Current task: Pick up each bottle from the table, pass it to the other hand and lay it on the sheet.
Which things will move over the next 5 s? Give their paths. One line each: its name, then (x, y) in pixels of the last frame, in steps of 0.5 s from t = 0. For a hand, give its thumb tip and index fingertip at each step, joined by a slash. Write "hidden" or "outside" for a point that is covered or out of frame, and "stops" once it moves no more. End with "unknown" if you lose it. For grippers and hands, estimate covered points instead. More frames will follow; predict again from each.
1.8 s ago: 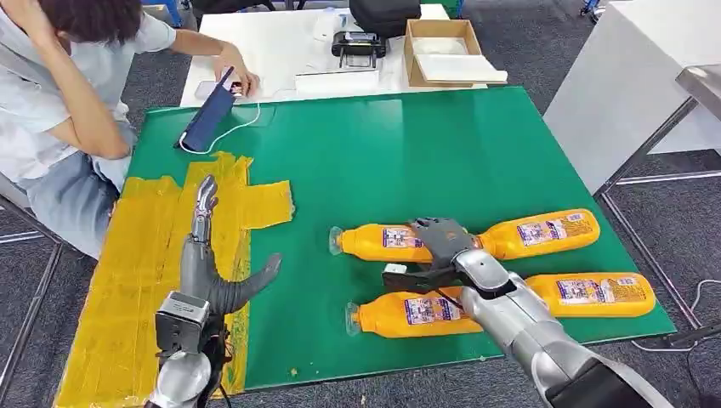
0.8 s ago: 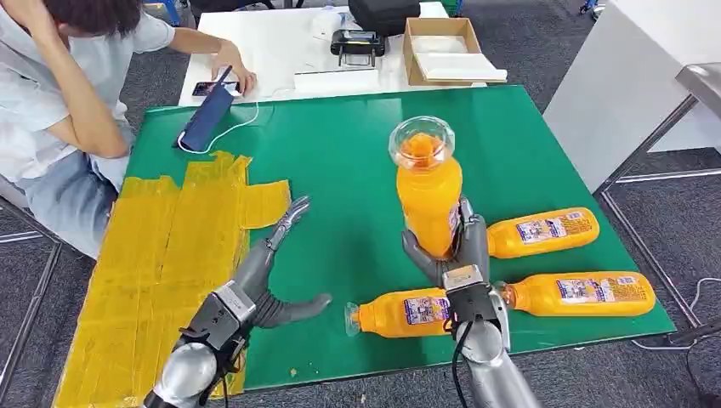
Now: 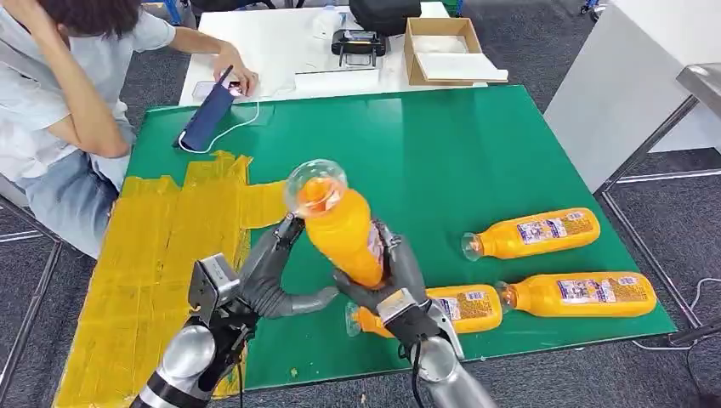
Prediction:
orange detergent bottle: (341, 230) (316, 253) (307, 264) (310, 265) (315, 262) (317, 259) (320, 251) (317, 251) (320, 249) (316, 252) (312, 255)
left robot hand: (335, 291)/(304, 210) (331, 288)/(310, 195) (331, 289)/(321, 209) (333, 292)/(334, 231) (338, 292)/(342, 216) (339, 294)/(341, 206) (341, 294)/(340, 210) (336, 297)/(334, 214) (335, 302)/(328, 201) (334, 299)/(324, 200) (334, 297)/(321, 198)
right robot hand: (337, 276)/(375, 222) (315, 302)/(346, 247) (307, 313)/(337, 258) (311, 314)/(340, 257) (321, 310)/(343, 245) (324, 307)/(344, 239) (328, 302)/(350, 233) (325, 301)/(347, 232) (316, 291)/(350, 234) (316, 297)/(345, 238) (315, 304)/(340, 242)

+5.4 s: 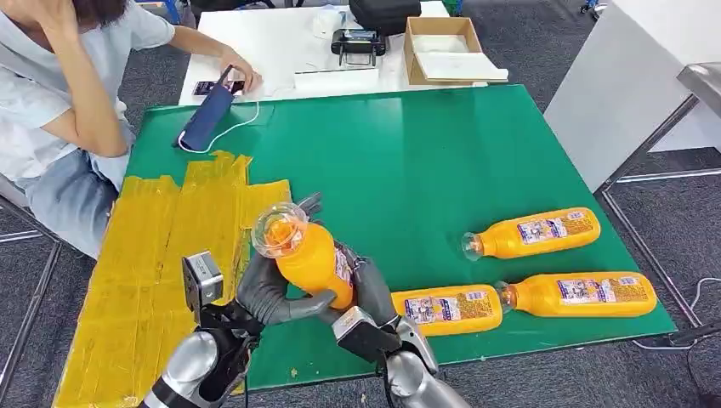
orange detergent bottle: (309, 258) (307, 264) (308, 267) (313, 267) (312, 269) (309, 277) (303, 272) (246, 234) (212, 222) (216, 237) (223, 228)
left robot hand: (333, 295)/(318, 196) (332, 292)/(316, 193) (334, 293)/(320, 195) (343, 300)/(333, 202) (341, 299)/(337, 230) (338, 305)/(336, 244) (333, 298)/(324, 240) (275, 257)/(274, 206) (240, 240)/(247, 197) (243, 248)/(248, 213) (247, 238)/(250, 206)
right robot hand: (314, 309)/(336, 245) (310, 312)/(335, 252) (309, 314)/(337, 256) (312, 314)/(343, 256) (312, 316)/(341, 258) (312, 326)/(339, 253) (317, 321)/(348, 237) (355, 295)/(418, 211) (383, 276)/(472, 196) (392, 267)/(491, 190) (375, 268)/(453, 188)

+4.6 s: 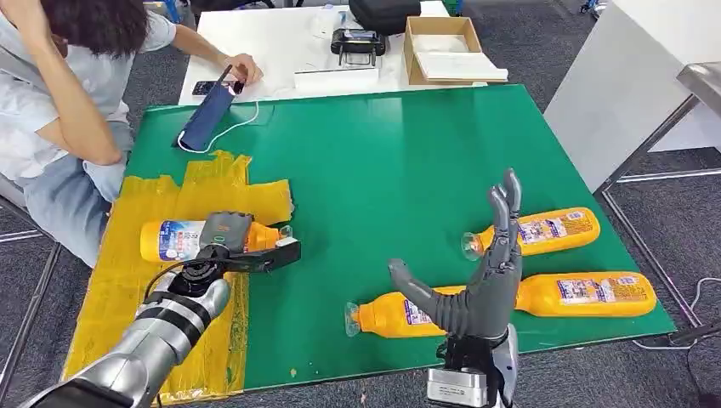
orange detergent bottle: (216, 240) (224, 225) (224, 230) (224, 234) (227, 233) (228, 233) (229, 233) (229, 234) (231, 228) (233, 176) (234, 109)
orange detergent bottle: (427, 312) (427, 312) (427, 312) (427, 312) (427, 312) (427, 312) (427, 309) (428, 302) (429, 295) (429, 289) (423, 282)
left robot hand: (243, 250)/(248, 216) (248, 234)/(250, 203) (249, 234)/(234, 185) (250, 233)/(218, 167) (241, 231)/(196, 163) (237, 235)/(181, 166) (241, 240)/(182, 169) (249, 244)/(192, 169) (255, 247)/(199, 170) (257, 248)/(202, 171) (270, 264)/(226, 181)
right robot hand: (394, 265)/(495, 189) (371, 268)/(443, 187) (371, 294)/(412, 216) (371, 320)/(380, 245) (377, 331)/(375, 259) (402, 336)/(393, 268) (422, 334)/(416, 269) (432, 326)/(435, 264) (441, 316)/(447, 262) (448, 308)/(450, 264) (444, 307)/(449, 260)
human hand on the left: outside outside outside outside outside outside outside outside (215, 187)/(200, 222) (214, 148)/(217, 184) (217, 103)/(246, 128)

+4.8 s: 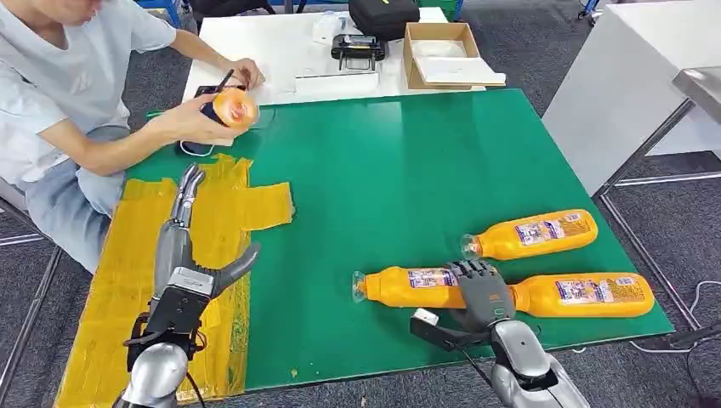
orange detergent bottle: (429, 289) (415, 273) (416, 258) (417, 244) (408, 234) (360, 243) (313, 253) (302, 254) (300, 251) (297, 242) (297, 239)
left robot hand: (257, 247)/(202, 171) (291, 290)/(261, 196) (299, 294)/(275, 201) (308, 299)/(290, 206) (315, 302)/(302, 208) (320, 297)/(310, 201) (325, 292)/(318, 193) (324, 289)/(317, 198) (323, 279)/(318, 220) (323, 267)/(314, 211) (324, 265)/(317, 210)
right robot hand: (448, 309)/(451, 264) (438, 305)/(446, 254) (430, 293)/(445, 242) (421, 280)/(445, 229) (406, 272)/(434, 221) (366, 282)/(388, 230) (325, 293)/(341, 238) (315, 295)/(330, 239) (311, 295)/(331, 237) (304, 295)/(333, 218) (314, 290)/(347, 210)
human hand on the left: (212, 97)/(241, 131) (225, 112)/(252, 125) (215, 111)/(235, 125) (204, 111)/(219, 124) (195, 110)/(205, 124) (193, 110)/(202, 123) (190, 109)/(200, 122) (168, 86)/(179, 96) (118, 46)/(130, 52) (114, 41)/(126, 47) (110, 39)/(122, 45)
human hand on the right: (239, 79)/(250, 87) (237, 77)/(249, 85) (234, 75)/(247, 83) (232, 73)/(244, 82) (229, 72)/(242, 81) (226, 71)/(238, 80) (223, 70)/(235, 79) (225, 72)/(238, 81) (234, 78)/(250, 89) stops

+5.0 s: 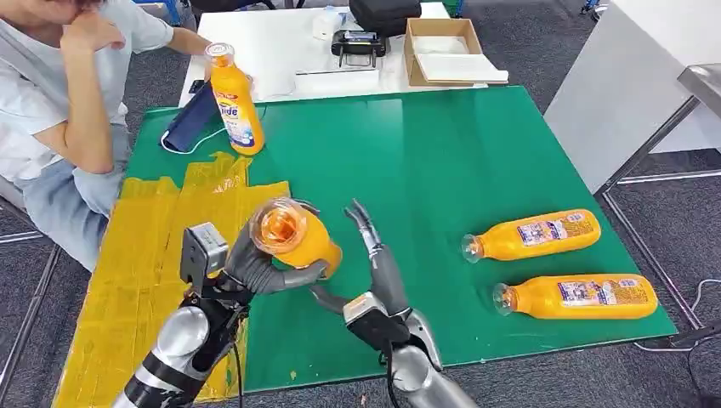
orange detergent bottle: (297, 239) (251, 200) (233, 209) (214, 219) (211, 223) (217, 218) (214, 226) (217, 222) (221, 201) (215, 134) (230, 132)
left robot hand: (324, 265)/(317, 210) (270, 233)/(292, 186) (257, 236)/(272, 197) (243, 239)/(253, 208) (238, 238)/(245, 207) (243, 224)/(242, 180) (235, 225)/(199, 159) (245, 253)/(198, 178) (258, 273)/(217, 189) (264, 278)/(226, 194) (272, 276)/(240, 194)
right robot hand: (314, 290)/(347, 210) (400, 256)/(484, 178) (402, 254)/(488, 175) (403, 252)/(492, 173) (400, 253)/(488, 174) (397, 258)/(474, 179) (400, 270)/(445, 193) (448, 278)/(468, 203) (538, 273)/(554, 202) (580, 256)/(596, 194) (595, 237)/(596, 180)
human hand on the left: (110, 39)/(122, 45) (108, 39)/(119, 45) (109, 39)/(120, 46) (109, 39)/(121, 46) (104, 40)/(117, 50) (89, 43)/(103, 55) (114, 71)/(124, 90) (193, 163)/(177, 190) (206, 171)/(196, 204) (187, 126)/(229, 157) (214, 137)/(255, 159)

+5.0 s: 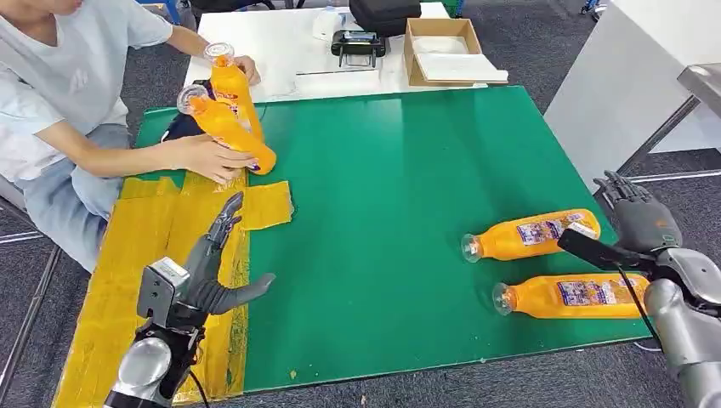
orange detergent bottle: (230, 132) (243, 124) (247, 123) (251, 122) stops
orange detergent bottle: (534, 233) (534, 233) (540, 239) (546, 245) (551, 249) (548, 245) (534, 225) (511, 185) (491, 182) (461, 190) (425, 204)
left robot hand: (272, 276)/(240, 194) (275, 275)/(246, 194) (277, 274)/(249, 194) (280, 273)/(253, 194) (281, 272)/(255, 195) (279, 274)/(253, 199) (276, 276)/(250, 200) (279, 281)/(253, 203) (288, 286)/(264, 206) (297, 289)/(274, 206) (304, 289)/(282, 204)
right robot hand: (595, 237)/(596, 180) (558, 230)/(555, 186) (555, 241)/(552, 200) (552, 252)/(549, 213) (550, 262)/(547, 225) (546, 262)/(547, 225) (530, 246)/(532, 202) (507, 211)/(515, 163) (469, 205)/(511, 170) (429, 213)/(484, 182) (391, 230)/(442, 194)
human hand on the left: (214, 137)/(255, 159) (233, 137)/(265, 156) (231, 148)/(255, 164) (228, 158)/(246, 172) (226, 167)/(238, 178) (224, 168)/(235, 179) (224, 168)/(235, 179) (221, 167)/(233, 178) (208, 160)/(221, 170) (159, 96)/(173, 105) (117, 25)/(131, 28)

